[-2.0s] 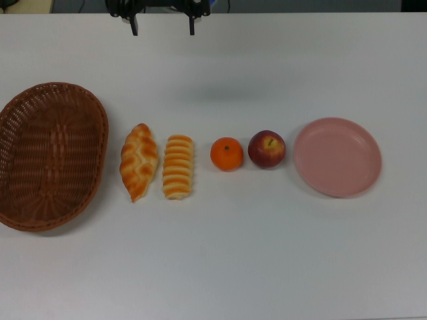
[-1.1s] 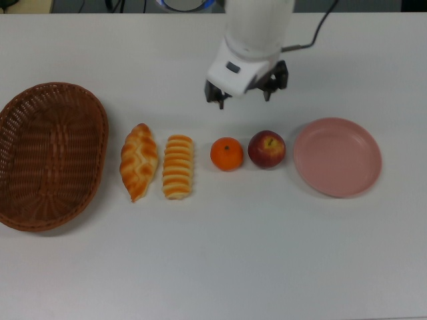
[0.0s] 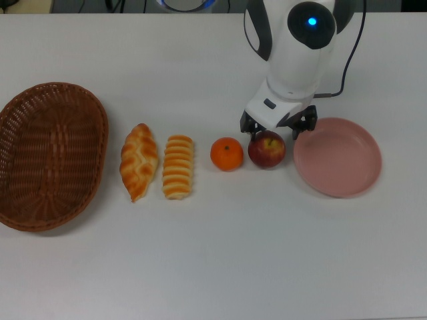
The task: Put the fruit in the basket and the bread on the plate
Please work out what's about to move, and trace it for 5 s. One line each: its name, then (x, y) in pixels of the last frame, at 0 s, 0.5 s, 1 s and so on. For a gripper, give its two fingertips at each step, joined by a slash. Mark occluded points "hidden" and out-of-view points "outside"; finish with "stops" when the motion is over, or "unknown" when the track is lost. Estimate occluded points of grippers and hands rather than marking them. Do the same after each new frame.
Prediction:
red apple: (267, 149) (269, 150) (264, 152) (246, 147) (173, 127) (55, 127) (51, 137) stops
gripper: (255, 137)/(294, 136) (251, 139)/(289, 139) (252, 142)/(283, 142) (233, 140)/(266, 143) (158, 110)/(195, 120) (40, 110)/(74, 122) (32, 124)/(70, 134) (38, 130)/(81, 139) (95, 143)/(137, 148) (109, 146)/(149, 150) (118, 146)/(157, 149)

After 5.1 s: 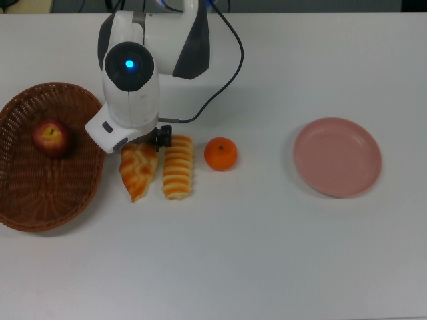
pointed braided bread: (139, 162) (139, 162) (140, 155) (199, 145) (282, 146) (313, 154) (315, 157) stops
gripper: (119, 146)/(156, 149) (129, 147)/(152, 148) (132, 142)/(143, 143) (186, 128)/(198, 128) (284, 122)/(297, 120) (306, 139)/(321, 136) (301, 135)/(337, 129) (243, 124)/(284, 123) (201, 136)/(241, 130) (205, 149)/(242, 142) (203, 154)/(233, 148)

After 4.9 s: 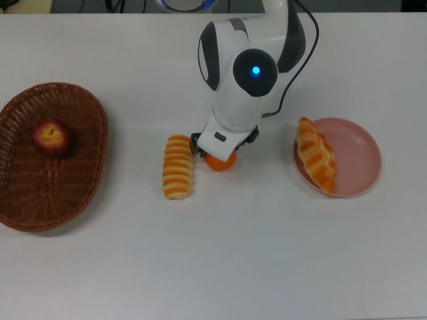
orange: (221, 154) (209, 150) (91, 140) (49, 153) (50, 165) stops
ridged bread roll: (178, 167) (178, 167) (178, 167) (178, 167) (178, 167) (178, 167) (178, 167) (190, 165) (247, 145) (322, 122) (344, 139)
gripper: (203, 154)/(234, 148) (192, 151)/(226, 146) (76, 135)/(115, 139) (24, 150)/(61, 156) (26, 145)/(71, 150) (135, 145)/(178, 143) (162, 157)/(199, 154) (172, 156)/(193, 154) (245, 129)/(254, 128) (322, 109)/(330, 107) (342, 130)/(354, 126)

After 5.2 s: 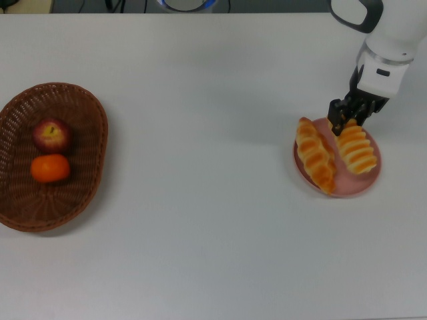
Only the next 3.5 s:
gripper: (337, 132)/(357, 125) (323, 117)/(361, 110) (227, 59)/(277, 56) (157, 19)/(206, 21) (140, 27)/(191, 32) (135, 27)/(187, 32) (127, 25)/(178, 31) (127, 25)/(178, 31)

